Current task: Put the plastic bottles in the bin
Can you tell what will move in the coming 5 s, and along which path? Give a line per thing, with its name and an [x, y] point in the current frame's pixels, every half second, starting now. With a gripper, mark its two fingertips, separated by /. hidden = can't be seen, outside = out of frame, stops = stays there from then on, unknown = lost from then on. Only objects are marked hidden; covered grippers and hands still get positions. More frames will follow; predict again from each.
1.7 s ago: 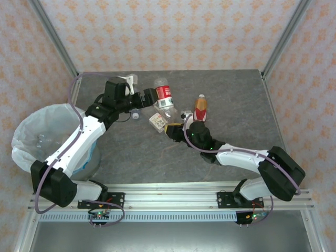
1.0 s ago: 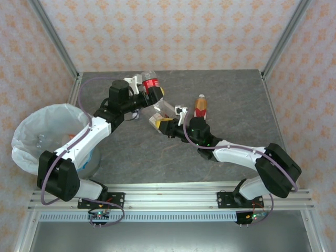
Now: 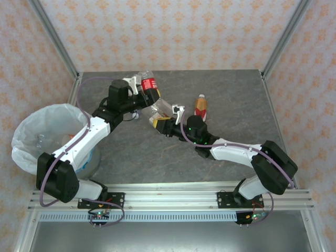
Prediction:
clear cola bottle with red label: [152, 93] [149, 94] [145, 96] [131, 93] [108, 92] [69, 95] [47, 101] [52, 110] [62, 120] [72, 129] [72, 130]
robot's left gripper: [152, 96]/[159, 93] [150, 95]/[157, 92] [144, 97]/[152, 93] [129, 95]/[138, 91] [108, 94]/[119, 90] [68, 96]/[80, 89] [43, 105]/[56, 96] [38, 116]/[49, 105] [39, 128]/[54, 107] [49, 124]/[65, 104] [62, 116]/[78, 99]
robot's right gripper: [154, 121]/[158, 120] [153, 121]/[163, 117] [162, 117]/[176, 114] [165, 117]/[181, 116] [161, 118]/[176, 116] [159, 117]/[174, 115] [159, 118]/[173, 115] [157, 113]/[172, 111] [157, 114]/[172, 111] [157, 114]/[171, 112] [157, 115]/[171, 114]

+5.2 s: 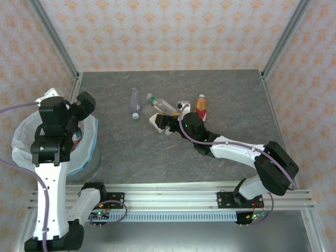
small clear bottle with blue label: [135, 103] [135, 103] [135, 103] [135, 103] [135, 103] [136, 103] [138, 102] [138, 99] [137, 95] [134, 92] [117, 92]
robot's left gripper: [68, 111]/[86, 96] [99, 96]/[121, 90] [124, 93]/[145, 89] [122, 96]/[141, 92] [127, 103]/[141, 101] [130, 102]/[142, 101] [133, 101]/[142, 100] [133, 102]/[141, 101] [131, 98]/[139, 96] [132, 87]/[140, 85] [110, 84]/[119, 82]
robot's right gripper: [157, 115]/[172, 114] [163, 114]/[178, 115] [171, 116]/[188, 117] [178, 118]/[193, 119] [176, 119]/[191, 119] [176, 120]/[191, 120] [176, 120]/[191, 120] [175, 120]/[190, 120] [172, 121]/[188, 119] [167, 125]/[182, 119] [160, 128]/[174, 119]

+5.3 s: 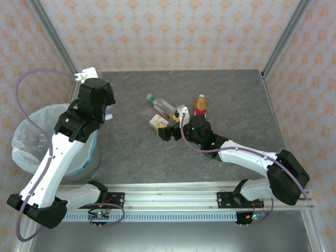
robot's left gripper: [94, 88]/[104, 85] [61, 99]/[72, 94] [32, 117]/[42, 109] [14, 141]/[33, 122] [35, 130]/[54, 111] [54, 117]/[74, 101] [76, 104]/[96, 91] [93, 95]/[111, 86] [94, 96]/[112, 88] [94, 97]/[112, 89] [99, 97]/[117, 90]
robot's right gripper: [159, 126]/[173, 117] [159, 124]/[173, 115] [158, 125]/[172, 116] [158, 126]/[172, 116] [159, 123]/[174, 115] [163, 120]/[180, 114] [181, 113]/[199, 114] [197, 115]/[215, 118] [192, 119]/[209, 121] [195, 122]/[207, 122] [197, 120]/[207, 121]

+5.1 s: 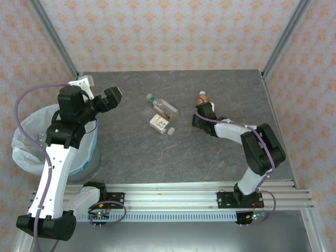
gold and red tea bottle: [203, 107] [203, 103] [189, 103] [177, 104] [174, 101] [173, 101] [171, 101] [167, 100] [158, 98] [144, 97] [122, 97]
robot's left gripper: [100, 97]/[117, 90] [114, 97]/[132, 92] [133, 95]/[150, 92] [154, 94]/[169, 91] [165, 98]/[180, 94] [168, 98]/[180, 94] [169, 98]/[179, 95] [165, 98]/[175, 95] [155, 92]/[165, 89] [140, 90]/[151, 87] [116, 90]/[130, 87]
robot's right gripper: [197, 119]/[208, 120] [197, 116]/[208, 117] [185, 117]/[195, 116] [175, 120]/[184, 117] [170, 116]/[178, 113] [168, 117]/[176, 113] [167, 117]/[177, 113] [167, 118]/[180, 112] [174, 117]/[190, 111] stops

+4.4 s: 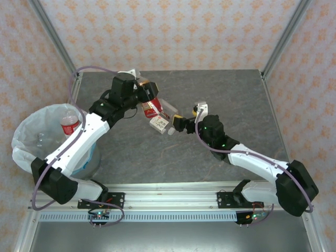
gold and red tea bottle: [149, 97] [126, 97] [93, 99] hidden hidden hidden hidden hidden [46, 155] stops
robot's left gripper: [144, 91]/[155, 87] [123, 92]/[136, 88] [82, 87]/[98, 82] [38, 108]/[55, 99] [34, 123]/[48, 114] [21, 133]/[40, 118] [29, 136]/[49, 117] [48, 127]/[66, 110] [74, 107]/[92, 95] [89, 101]/[107, 92] [89, 101]/[107, 92]
robot's right gripper: [176, 116]/[193, 111] [174, 116]/[191, 112] [172, 115]/[188, 111] [171, 115]/[188, 111] [171, 115]/[187, 112] [171, 115]/[187, 111] [171, 115]/[187, 111] [168, 118]/[184, 113] [165, 130]/[179, 122] [157, 129]/[171, 121] [157, 128]/[171, 121]

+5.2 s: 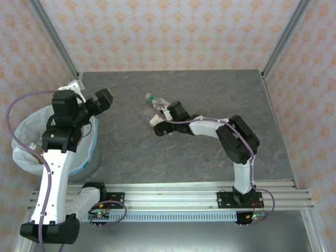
clear bottle with white label: [157, 121] [158, 121] [158, 122] [160, 120] [165, 113] [168, 107] [169, 105] [169, 104] [163, 104] [138, 102] [103, 102]
robot's left gripper: [89, 102]/[107, 93] [91, 103]/[108, 94] [91, 104]/[109, 95] [98, 102]/[116, 94] [120, 99]/[137, 93] [144, 97]/[160, 92] [159, 99]/[174, 94] [165, 94]/[173, 92] [164, 94]/[171, 92] [131, 90]/[140, 88] [78, 92]/[90, 88]
robot's right gripper: [157, 129]/[170, 122] [156, 130]/[168, 123] [157, 132]/[168, 126] [162, 131]/[172, 125] [166, 125]/[177, 120] [167, 117]/[178, 113] [166, 115]/[177, 112] [165, 115]/[175, 112] [168, 118]/[183, 113] [193, 112]/[211, 115] [190, 109]/[208, 113]

